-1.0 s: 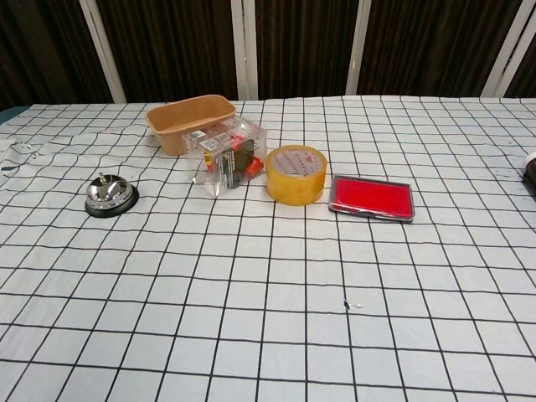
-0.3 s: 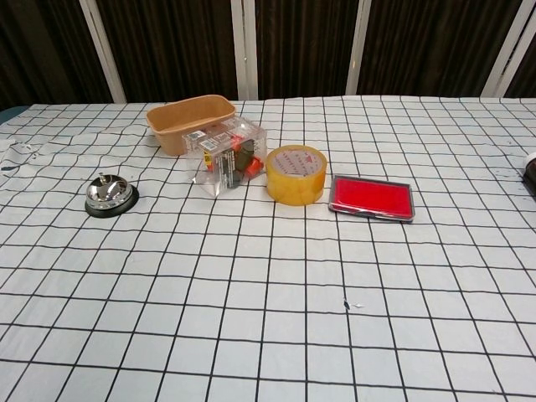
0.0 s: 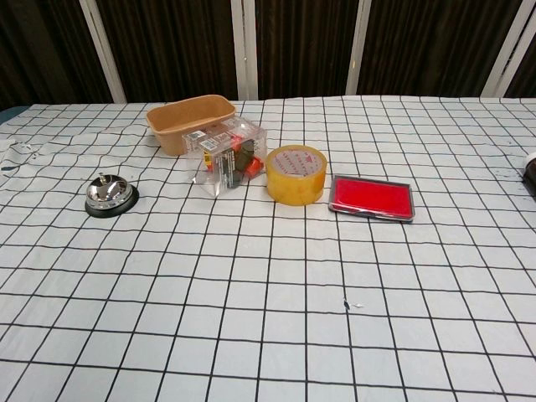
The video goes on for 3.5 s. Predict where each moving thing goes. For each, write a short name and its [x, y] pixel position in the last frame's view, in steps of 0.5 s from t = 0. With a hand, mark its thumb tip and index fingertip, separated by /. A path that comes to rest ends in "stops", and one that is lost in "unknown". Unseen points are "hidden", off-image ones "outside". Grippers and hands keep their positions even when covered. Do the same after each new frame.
left robot hand: outside outside [0, 151]/[47, 120] [54, 171]/[93, 144] [90, 195]/[126, 165] [101, 188]/[137, 161] outside outside

